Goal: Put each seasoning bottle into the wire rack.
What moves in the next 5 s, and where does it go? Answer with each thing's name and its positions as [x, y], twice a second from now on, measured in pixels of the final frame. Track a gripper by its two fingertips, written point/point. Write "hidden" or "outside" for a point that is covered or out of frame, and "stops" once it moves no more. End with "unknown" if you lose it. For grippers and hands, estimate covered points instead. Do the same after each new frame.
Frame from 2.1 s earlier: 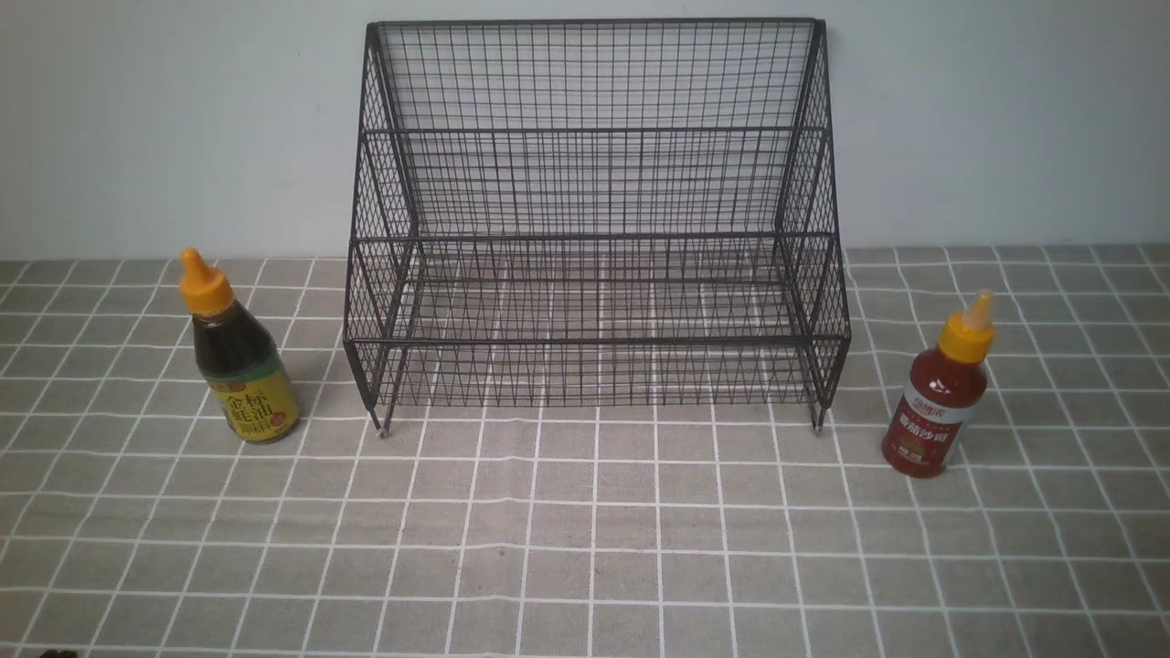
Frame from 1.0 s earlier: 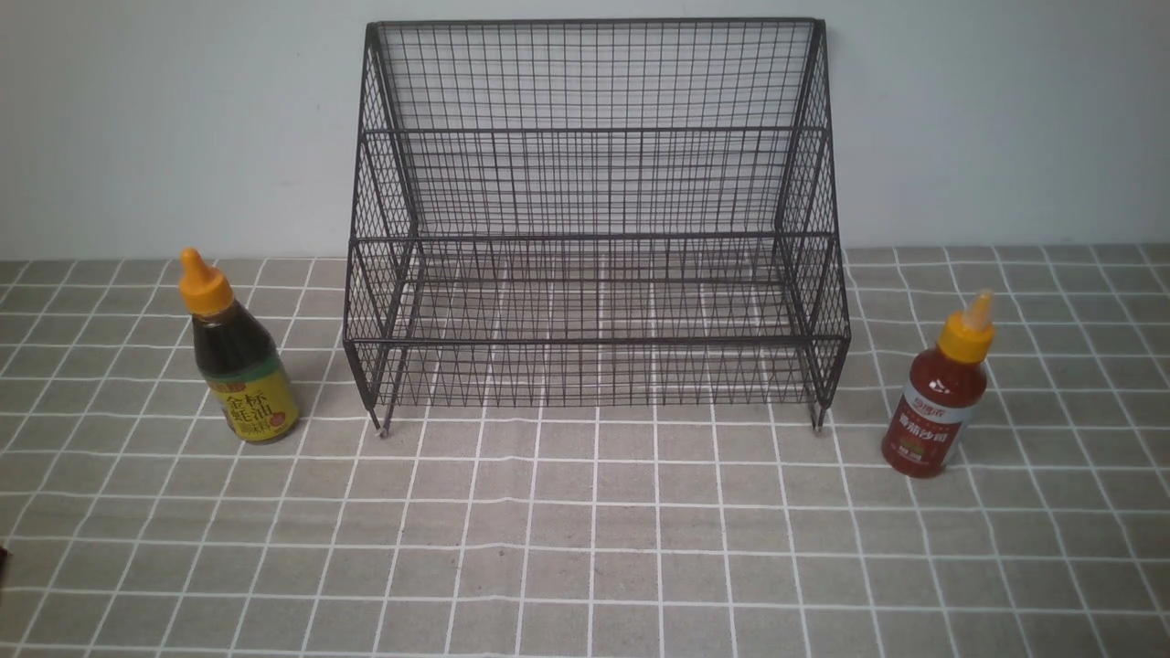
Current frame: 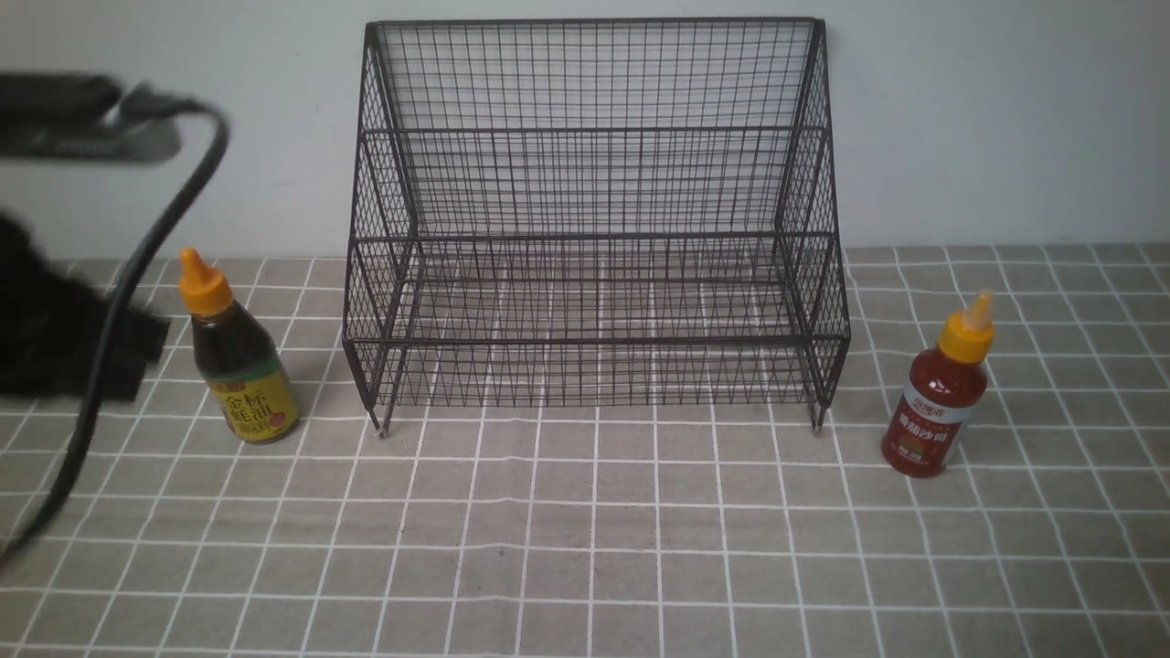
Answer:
dark oyster sauce bottle with yellow label: [239, 358] [239, 358] [239, 358] [223, 342] [208, 237] [294, 202] [401, 227] [442, 258] [438, 296] stops
robot's left gripper: [121, 384]/[121, 384] [181, 211]/[181, 211] [148, 241]/[222, 246] [188, 310]/[233, 313] [112, 136]/[167, 141] [329, 119]/[380, 128] [417, 166]/[461, 174] [425, 187]/[467, 195] [398, 268]/[441, 276] [331, 160]/[388, 170] outside

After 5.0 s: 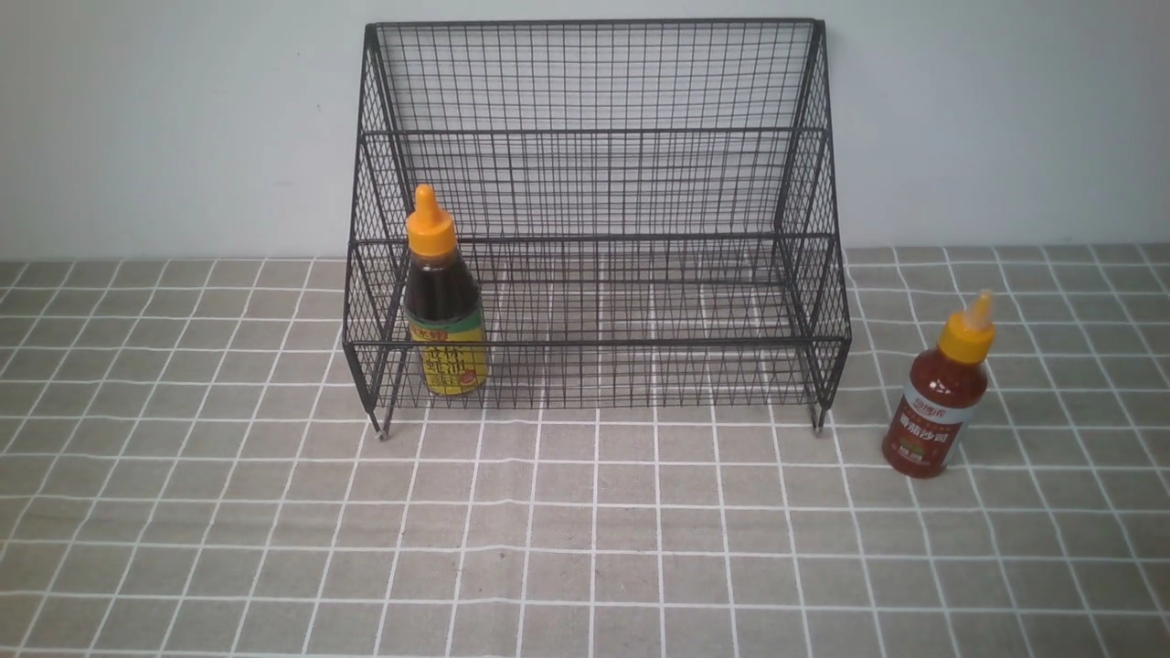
robot's right gripper: outside outside outside outside outside outside outside outside outside [989, 289]/[1027, 282] [922, 354]/[997, 338]

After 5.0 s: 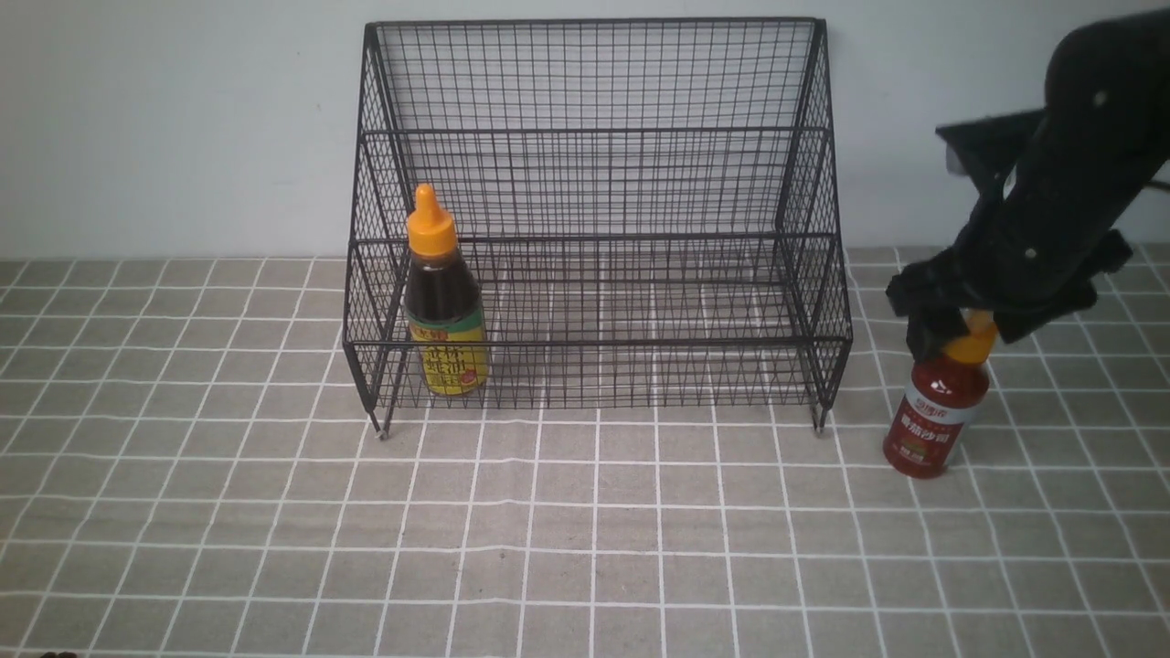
red ketchup bottle: [940, 393] [918, 261] [815, 144] [740, 277] [723, 303] stops
robot's right gripper: [922, 354]/[997, 338] [994, 177]/[1045, 167] [763, 147]/[806, 135] [735, 239]/[774, 228] [713, 206]/[788, 186] outside outside outside outside outside outside

